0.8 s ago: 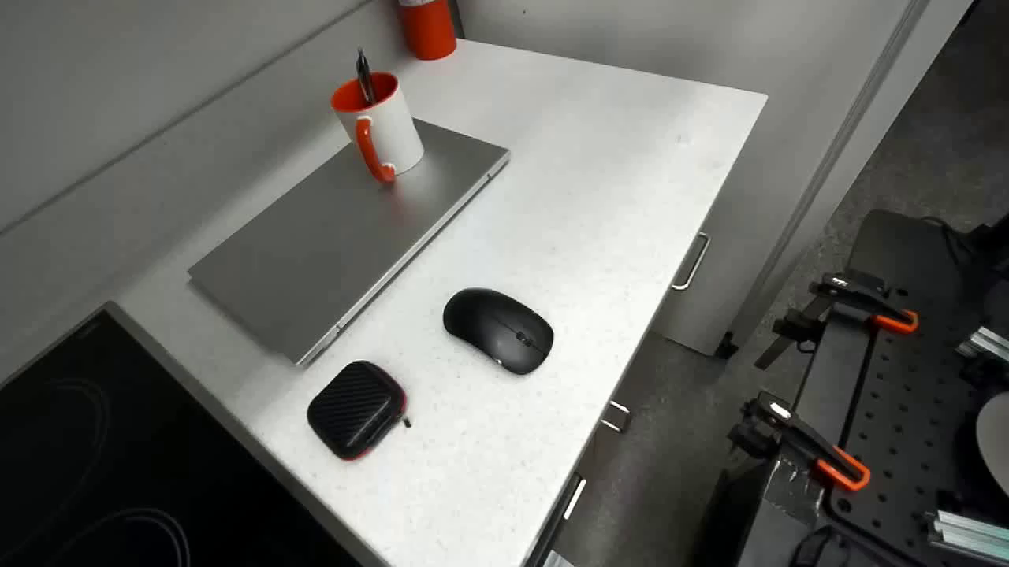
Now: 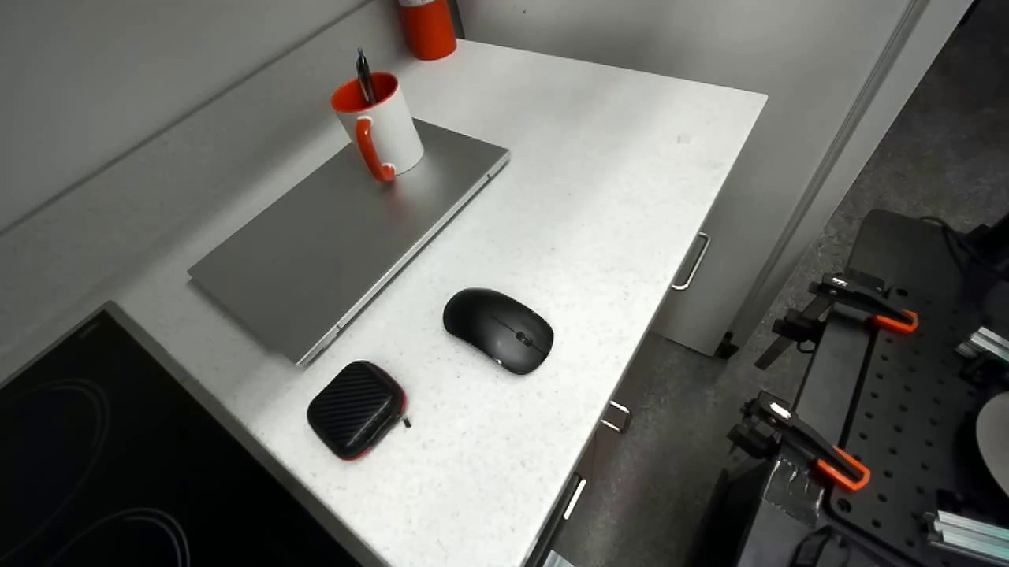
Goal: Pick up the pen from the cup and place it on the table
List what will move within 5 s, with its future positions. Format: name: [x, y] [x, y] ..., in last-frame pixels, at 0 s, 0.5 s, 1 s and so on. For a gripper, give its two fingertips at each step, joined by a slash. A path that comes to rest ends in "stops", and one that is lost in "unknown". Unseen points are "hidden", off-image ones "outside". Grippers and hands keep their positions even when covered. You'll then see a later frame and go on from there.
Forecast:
black pen: [371, 99] [371, 99] [371, 99] [371, 99] [371, 99] [371, 99] [371, 99] [371, 99] [367, 97] [359, 85] [358, 40]
robot gripper: outside outside outside [429, 17]/[507, 17] [405, 40]/[483, 38] [381, 58]/[457, 55] [354, 58]/[424, 57] [327, 58]/[391, 58] [340, 58]/[367, 58] [346, 47]/[356, 47] outside

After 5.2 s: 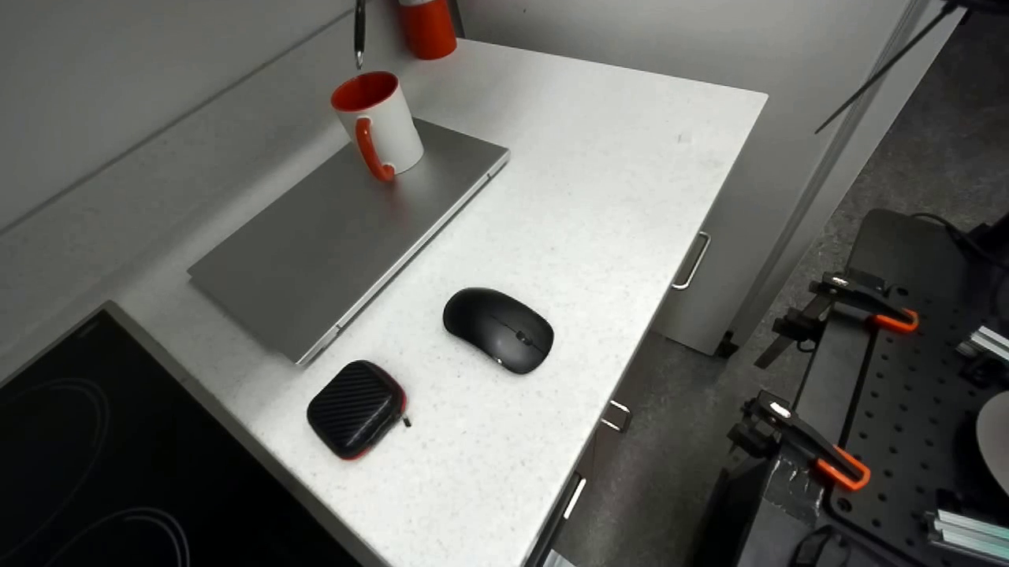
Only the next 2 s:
black pen: [360, 17] [490, 31] [513, 68] [529, 106] [545, 145]

